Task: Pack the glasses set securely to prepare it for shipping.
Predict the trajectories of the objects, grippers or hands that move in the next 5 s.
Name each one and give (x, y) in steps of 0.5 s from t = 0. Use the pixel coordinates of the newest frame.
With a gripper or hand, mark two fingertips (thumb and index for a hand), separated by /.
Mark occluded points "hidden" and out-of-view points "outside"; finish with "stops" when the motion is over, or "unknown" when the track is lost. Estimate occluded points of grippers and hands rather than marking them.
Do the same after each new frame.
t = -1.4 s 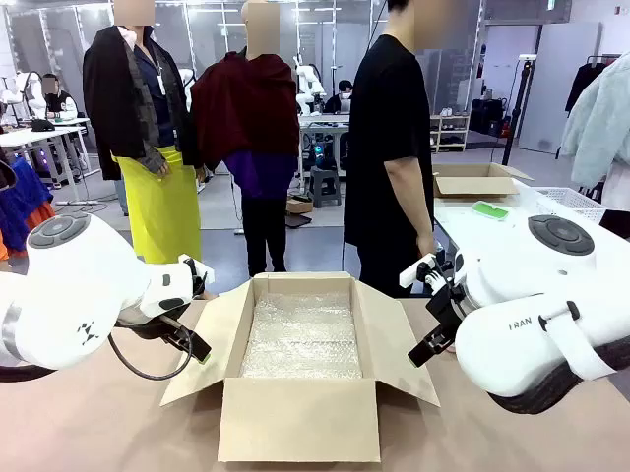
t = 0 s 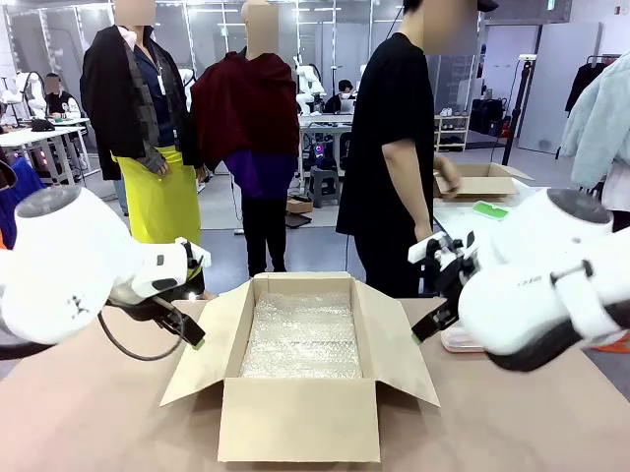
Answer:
pink glasses case: (479, 339) (479, 339) (479, 339) (479, 339) (479, 339) (479, 339) (479, 339) (479, 339) (484, 323) (474, 304) (406, 286)
green glasses case: (490, 210) hidden hidden hidden (466, 171) (470, 171) (475, 168) (479, 164) (474, 166) (470, 167) hidden
hand on the left: (434, 252)/(429, 263) outside outside outside (483, 161)/(489, 167) (480, 162)/(487, 167) (478, 163)/(486, 168) (480, 165)/(488, 172) (472, 167)/(478, 175) (465, 168)/(470, 177) outside
hand on the right: (457, 184)/(450, 195) outside outside outside (454, 174)/(463, 182) (457, 173)/(467, 180) (460, 172)/(470, 178) (462, 172)/(470, 177) (456, 173)/(463, 179) (451, 174)/(458, 181) outside
robot's left gripper: (200, 345)/(168, 323) (176, 333)/(154, 302) (130, 331)/(132, 292) (134, 336)/(135, 297) stops
robot's right gripper: (452, 318)/(417, 336) (480, 295)/(457, 318) (474, 287)/(473, 317) (481, 292)/(484, 322) (478, 312)/(492, 340) (476, 327)/(489, 355) (471, 331)/(482, 358) (468, 339)/(478, 363) (473, 342)/(481, 359) (469, 301)/(479, 316) (393, 287)/(397, 302)

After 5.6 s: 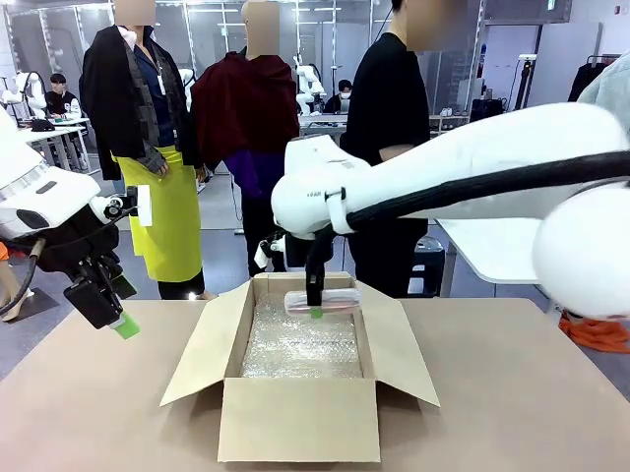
pink glasses case: (323, 302) (307, 318) (306, 327) stops
bubble wrap sheet: hidden hidden hidden hidden hidden hidden hidden hidden (507, 208) (494, 210) (486, 214)
hand on the left: outside outside (454, 316)/(472, 315) (462, 325)/(487, 327) outside outside (483, 272)/(495, 274) (485, 243)/(493, 248) (487, 214)/(491, 222) (481, 196)/(486, 205) (491, 209)/(496, 218)
hand on the right: outside outside outside outside outside outside outside outside (462, 181)/(461, 191) (459, 176)/(461, 185) (475, 189)/(482, 195)
robot's right gripper: (319, 302)/(316, 317) (303, 319)/(300, 334) (301, 317)/(297, 336) (302, 311)/(297, 335) (302, 312)/(297, 336) (302, 312)/(297, 336) (324, 283)/(315, 305) (398, 278)/(377, 296) (488, 304)/(455, 317) (537, 325)/(494, 333) (533, 324)/(491, 332)

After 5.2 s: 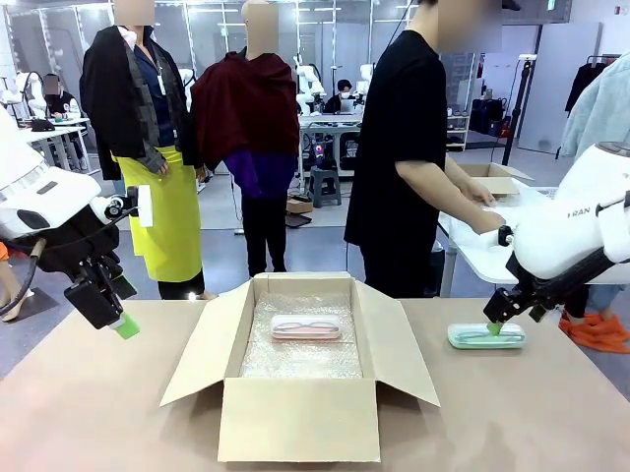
green glasses case: (486, 336) (486, 336) (486, 336) (486, 336) (486, 336) (486, 336) (486, 334) (485, 311) (461, 284) (405, 287) (349, 290)
open cardboard box: (474, 182) (474, 182) (474, 182) (474, 182) (475, 176) (476, 166) (478, 192) (484, 204) (491, 207) stops
bubble wrap sheet: (487, 216) (482, 220) (484, 219) (486, 217) (493, 213) (502, 208) (551, 160) (517, 143) (477, 139) (479, 166) (482, 193)
hand on the left: (500, 221)/(505, 230) (503, 210)/(510, 219) outside outside outside (523, 182)/(531, 190) (554, 132)/(560, 135) (519, 113)/(525, 114) (489, 113)/(496, 112) (507, 154)/(516, 152) (526, 195)/(537, 192)
hand on the right: (487, 200)/(495, 205) outside outside (470, 169)/(472, 176) outside outside outside (457, 181)/(453, 193) (463, 183)/(463, 195) outside outside
robot's right gripper: (533, 322)/(492, 331) (517, 291)/(500, 318) (497, 283)/(513, 313) (487, 294)/(499, 321) (479, 314)/(491, 340) (479, 327)/(490, 352) (481, 335)/(488, 353) (481, 318)/(486, 335) (475, 271)/(480, 289) (416, 267)/(415, 284) (349, 294)/(343, 311)

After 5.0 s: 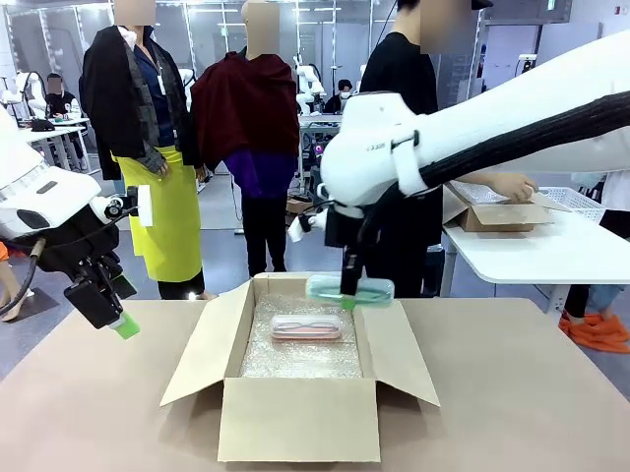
green glasses case: (349, 290) (315, 327) (307, 354) (308, 363) stops
hand on the left: (526, 195)/(537, 192) outside outside outside outside outside outside outside outside outside (471, 199)/(470, 206)
robot's left gripper: (134, 335)/(134, 296) (134, 335)/(134, 296) (134, 335)/(134, 296) (134, 335)/(134, 296) (134, 335)/(134, 296) (134, 335)/(134, 296) (134, 335)/(134, 296) (144, 306)/(133, 291) (167, 286)/(154, 298) (158, 284)/(156, 308) (158, 282)/(158, 306)
robot's right gripper: (349, 294)/(343, 311) (316, 330)/(306, 349) (310, 351)/(300, 371) (312, 343)/(299, 370) (313, 344)/(299, 371) (313, 343)/(299, 371) (313, 343)/(299, 371) (336, 309)/(315, 330) (408, 280)/(376, 294) (494, 286)/(449, 291) (504, 288)/(457, 292)

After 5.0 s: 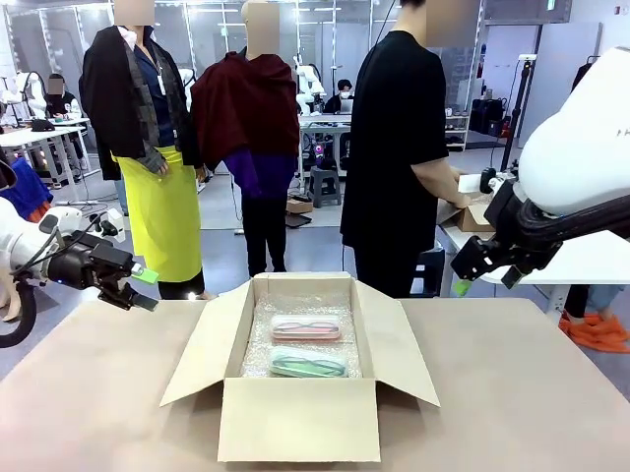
pink glasses case: (306, 327) (306, 327) (306, 327) (306, 327) (306, 327) (306, 327) (306, 327) (306, 327) (305, 326) (304, 327) (267, 328)
green glasses case: (308, 363) (308, 363) (308, 363) (308, 363) (308, 363) (308, 363) (308, 363) (308, 362) (307, 362) (306, 363) (265, 364)
open cardboard box: (300, 356) (300, 356) (300, 356) (300, 356) (300, 356) (300, 356) (300, 356) (300, 355) (299, 355) (297, 356) (253, 356)
hand on the left: (471, 199)/(470, 206) (487, 199)/(493, 206) (490, 210)/(491, 225) stops
robot's left gripper: (158, 282)/(158, 306) (155, 283)/(156, 307) (150, 310)/(152, 334) (172, 324)/(170, 349) (193, 326)/(188, 353) (209, 329)/(206, 357) (202, 320)/(203, 339) (196, 322)/(197, 331) (196, 327)/(196, 328) (195, 327)/(196, 328) (151, 326)/(151, 328)

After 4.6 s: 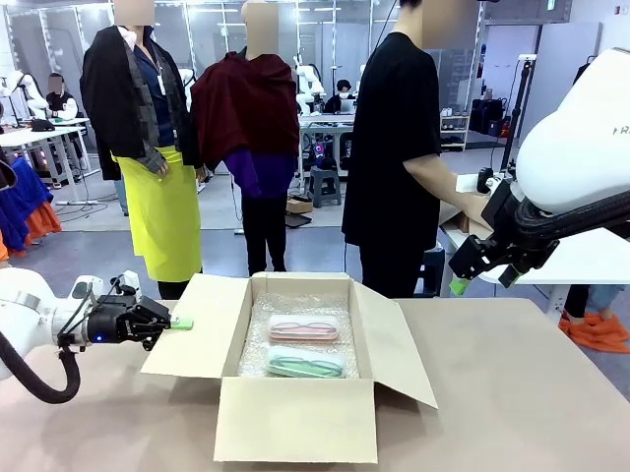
pink glasses case: (303, 327) (258, 328) (200, 328) (165, 325) (158, 325) stops
green glasses case: (305, 363) (255, 364) (191, 365) (155, 359) (147, 360) stops
open cardboard box: (296, 356) (242, 356) (176, 356) (140, 353) (131, 354) stops
open cardboard box: (492, 208) (492, 208) (492, 208) (492, 208) (480, 209) (480, 193) (460, 182) (402, 195) (343, 253) (326, 309) (315, 344)
hand on the left: (492, 211)/(493, 227) (492, 211)/(493, 227) (492, 211)/(493, 227) (467, 226)/(481, 234) (453, 220)/(470, 227) (452, 197)/(470, 195) (423, 182)/(444, 177) (343, 189)/(360, 194) (263, 210)/(246, 232) (252, 234)/(236, 244) (245, 249)/(226, 249)
hand on the right: outside outside outside outside (468, 181)/(475, 188) (482, 169)/(491, 176) (481, 159)/(491, 169) (449, 172)/(460, 184) (407, 228)/(423, 239) (377, 261)/(390, 268) (363, 278)/(373, 284)
robot's left gripper: (192, 327)/(193, 328) (136, 326)/(137, 327) (68, 322)/(68, 323) (26, 322)/(26, 323) (12, 322)/(15, 332) outside/(3, 333) outside outside outside outside (24, 241)/(36, 232)

